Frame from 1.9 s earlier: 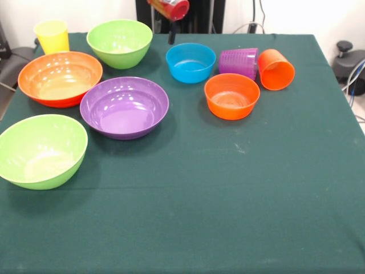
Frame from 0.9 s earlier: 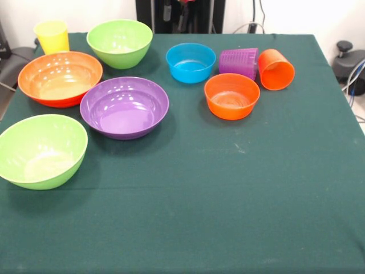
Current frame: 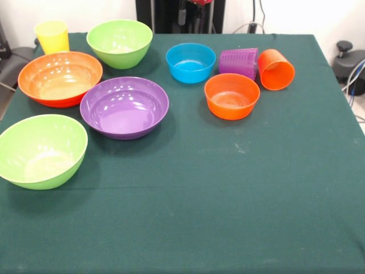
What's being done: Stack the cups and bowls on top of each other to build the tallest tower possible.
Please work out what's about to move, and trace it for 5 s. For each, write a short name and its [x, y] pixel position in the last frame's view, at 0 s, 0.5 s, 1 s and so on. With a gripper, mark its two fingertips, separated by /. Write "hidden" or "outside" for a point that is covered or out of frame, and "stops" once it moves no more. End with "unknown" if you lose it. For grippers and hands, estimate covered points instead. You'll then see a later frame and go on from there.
robot gripper: [181, 24]/[196, 33] [163, 16]/[177, 26] [143, 8]/[155, 18] [141, 8]/[154, 17] [148, 10]/[162, 19] [148, 9]/[162, 18] [141, 6]/[154, 16] [140, 2]/[153, 11] [149, 0]/[162, 8] [160, 1]/[173, 10] [169, 5]/[183, 16]

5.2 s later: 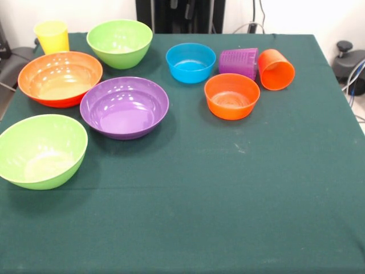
robot gripper: [173, 8]/[188, 19] [184, 9]/[199, 19] [187, 12]/[203, 22] [185, 13]/[200, 24] [164, 9]/[177, 20] [130, 1]/[140, 13] [130, 3]/[141, 13] [135, 5]/[146, 12] [141, 7]/[150, 9] [143, 4]/[153, 9] [143, 4]/[153, 9]

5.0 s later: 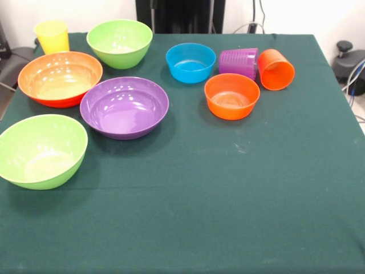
robot gripper: [143, 4]/[153, 9] [138, 6]/[147, 7] [130, 4]/[141, 7] [133, 6]/[145, 8] [129, 5]/[143, 8] [135, 5]/[151, 11] [138, 5]/[154, 9] [138, 5]/[154, 10] [138, 6]/[154, 11] [140, 7]/[155, 13] [144, 8]/[155, 16]

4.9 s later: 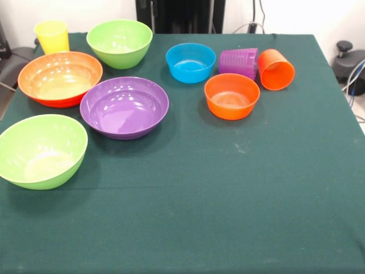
robot gripper: [143, 8]/[155, 15] [148, 9]/[157, 18] [151, 12]/[160, 20] [156, 12]/[164, 23] [156, 11]/[163, 22] [152, 8]/[162, 19] [151, 8]/[162, 18] [153, 8]/[165, 18] [156, 9]/[168, 19] stops

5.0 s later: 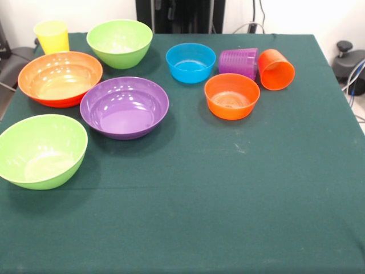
robot gripper: [158, 10]/[171, 19] [162, 10]/[176, 19] [169, 10]/[184, 19] [174, 11]/[189, 20] [176, 13]/[191, 21] [167, 15]/[181, 23] [146, 15]/[161, 22] [122, 18]/[136, 24] [117, 19]/[131, 24] [112, 20]/[126, 25] [107, 20]/[122, 24]

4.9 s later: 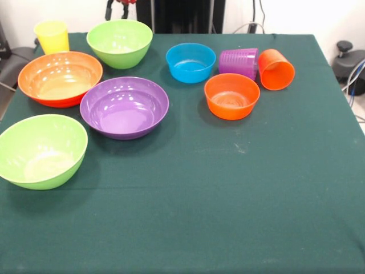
green plastic bowl: [120, 44] [120, 44] [120, 46] [120, 48] [123, 46] [124, 45] [124, 45] [126, 46] [127, 47] [127, 47] [115, 44]
robot gripper: [107, 20]/[123, 25] [104, 19]/[120, 24] [103, 18]/[119, 23] [103, 18]/[120, 23] [103, 18]/[122, 21] [103, 18]/[124, 20] [103, 17]/[123, 18] [95, 11]/[113, 16] [93, 9]/[112, 15] [93, 8]/[111, 14] [93, 4]/[112, 11]

